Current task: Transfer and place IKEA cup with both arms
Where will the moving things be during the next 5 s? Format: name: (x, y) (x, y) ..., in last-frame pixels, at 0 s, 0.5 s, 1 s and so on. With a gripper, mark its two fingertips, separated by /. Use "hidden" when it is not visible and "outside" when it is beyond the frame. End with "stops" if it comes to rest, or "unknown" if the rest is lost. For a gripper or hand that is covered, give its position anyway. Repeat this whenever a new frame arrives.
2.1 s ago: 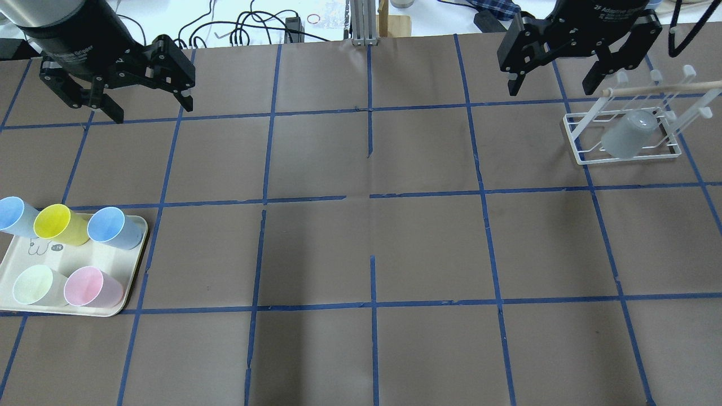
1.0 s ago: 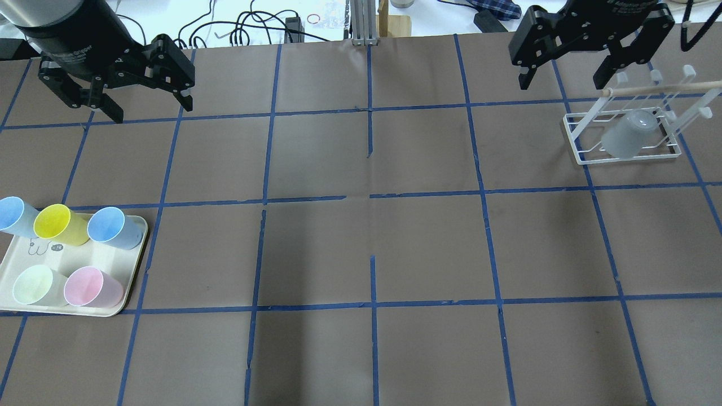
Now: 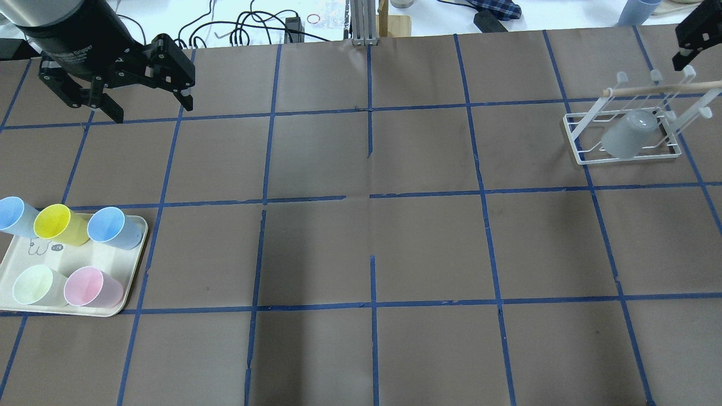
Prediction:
pale grey-white plastic cup: (628, 133) (628, 133) (628, 133) (628, 133) (628, 133) (627, 134) (625, 135) (626, 135) (631, 130) (646, 114) (629, 105)
robot's left gripper: (124, 118)/(188, 106) (124, 118)/(188, 106) (124, 118)/(188, 106) (124, 118)/(188, 106) (124, 117)/(187, 106) (124, 118)/(188, 106) (123, 119)/(187, 107) (123, 119)/(187, 108) (132, 118)/(194, 105) (140, 123)/(201, 109) (145, 123)/(204, 107)
robot's right gripper: (676, 64)/outside (666, 90)/outside (640, 109)/(688, 107) (625, 118)/(671, 116) (617, 122)/(661, 120) (615, 125)/(657, 124) (615, 128)/(652, 126) (616, 129)/(647, 128) (621, 124)/(652, 123) (646, 103)/(681, 102) (625, 95)/(657, 100)

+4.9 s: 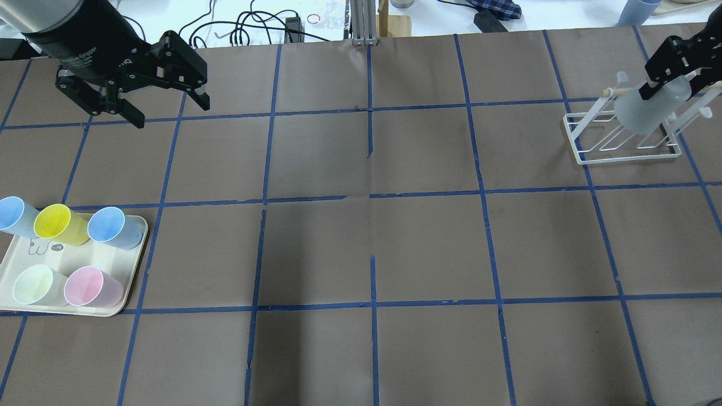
pale grey-white plastic cup: (652, 105) (575, 104) (523, 79) (458, 59) (397, 61) (370, 75) (367, 82) (365, 85) (364, 83) (361, 81) (354, 82)
robot's left gripper: (145, 123)/(205, 106) (164, 148)/(216, 132) (210, 177)/(236, 147) (288, 177)/(292, 137) (337, 150)/(329, 103) (348, 135)/(333, 85) (361, 129)/(343, 78) (367, 124)/(353, 82) (368, 111)/(362, 91) (366, 101)/(365, 99) (360, 101)/(360, 99)
robot's right gripper: (644, 95)/(679, 96) (577, 91)/(600, 106) (532, 61)/(541, 91) (469, 34)/(473, 74) (408, 38)/(416, 79) (379, 55)/(390, 94) (375, 61)/(387, 101) (375, 63)/(387, 102) (375, 62)/(387, 102) (379, 54)/(395, 108) (382, 50)/(398, 106)

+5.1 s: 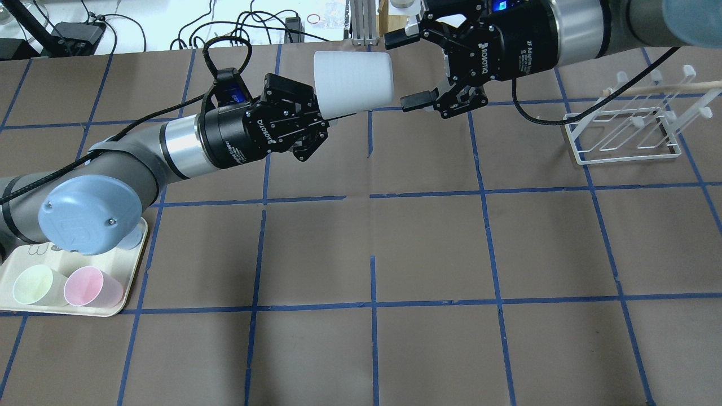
pale grey-white plastic cup: (352, 82) (312, 112) (223, 174) (128, 240) (18, 290) hidden hidden (1, 286) stops
robot's left gripper: (356, 104)/(355, 102) (317, 128)/(317, 127) (249, 191)/(250, 190) (117, 247)/(119, 247) outside outside outside outside outside outside outside
robot's right gripper: (386, 43)/(401, 102) (430, 49)/(447, 103) (477, 126)/(515, 153) (537, 157)/(592, 165) (535, 132)/(597, 132) (512, 98)/(574, 101) (493, 101)/(555, 102) stops

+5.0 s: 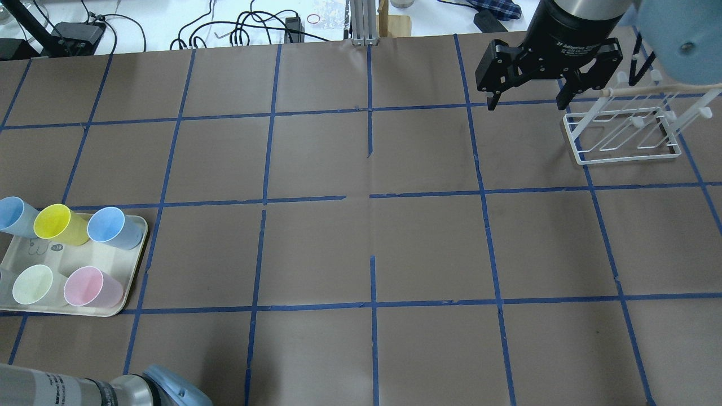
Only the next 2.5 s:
robot's left gripper: outside outside (51, 117)/(102, 120) (136, 130)/(195, 127) (146, 132)/(209, 129) (122, 130)/(186, 123)

